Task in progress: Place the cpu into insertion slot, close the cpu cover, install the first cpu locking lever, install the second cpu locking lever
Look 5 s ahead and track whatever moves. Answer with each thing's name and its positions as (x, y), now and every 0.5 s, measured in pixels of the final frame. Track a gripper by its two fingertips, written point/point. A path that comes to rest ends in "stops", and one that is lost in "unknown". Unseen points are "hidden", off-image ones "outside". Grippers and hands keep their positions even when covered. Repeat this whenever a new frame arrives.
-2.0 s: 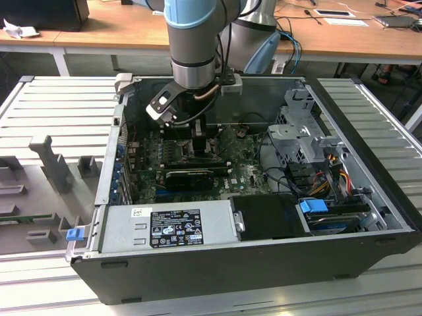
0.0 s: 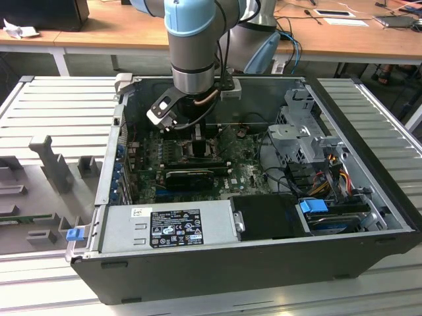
gripper: (199, 159)/(198, 145) (199, 159)/(198, 145) (199, 160)/(198, 144) (199, 159)/(198, 144) (199, 159)/(198, 143) (199, 158)/(198, 143) (199, 157)/(198, 141) (199, 154)/(198, 139) (199, 151)/(198, 135) (199, 146)/(198, 136) (199, 142)/(199, 139)

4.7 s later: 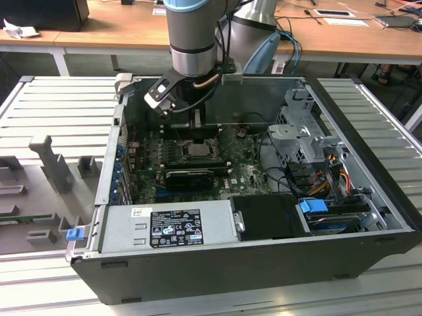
gripper: (199, 144)/(198, 137) (199, 141)/(199, 140) (199, 140)/(199, 139) (202, 139)/(202, 139) (203, 139)/(203, 139) (203, 137)/(203, 137) (204, 132)/(204, 132) (204, 130)/(204, 130) (208, 129)/(208, 129) (215, 129)/(215, 129) (215, 128)/(215, 128)

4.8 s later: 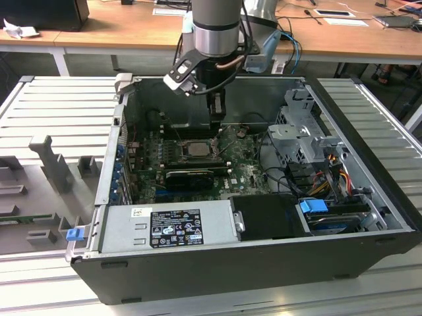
gripper: (215, 129)/(215, 129) (217, 128)/(217, 128) (219, 127)/(219, 127) (226, 127)/(226, 127) (234, 128)/(234, 128) (239, 131)/(239, 131) (242, 133)/(242, 133) (241, 136)/(241, 135) (237, 136)/(237, 136) stops

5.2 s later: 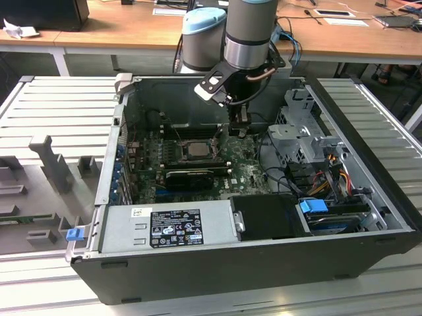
metal CPU socket cover: (220, 139) (218, 138) (215, 138) (207, 141) (200, 145) (199, 148) stops
gripper: (233, 136)/(233, 136) (230, 136)/(230, 136) (226, 136)/(226, 136) (222, 136)/(221, 136) (217, 136)/(217, 136) (213, 138)/(213, 138) (210, 141)/(210, 140) (204, 141)/(204, 141) (202, 141)/(202, 141) (200, 141)/(200, 141) (198, 141)/(198, 141)

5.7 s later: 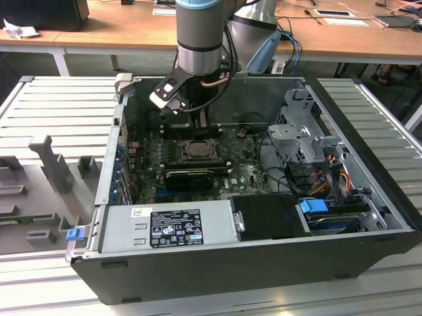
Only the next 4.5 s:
gripper: (198, 140)/(198, 140) (198, 139)/(198, 139) (198, 137)/(198, 137) (198, 136)/(198, 135) (199, 132)/(199, 132) (199, 128)/(199, 127) (199, 124)/(199, 124) stops

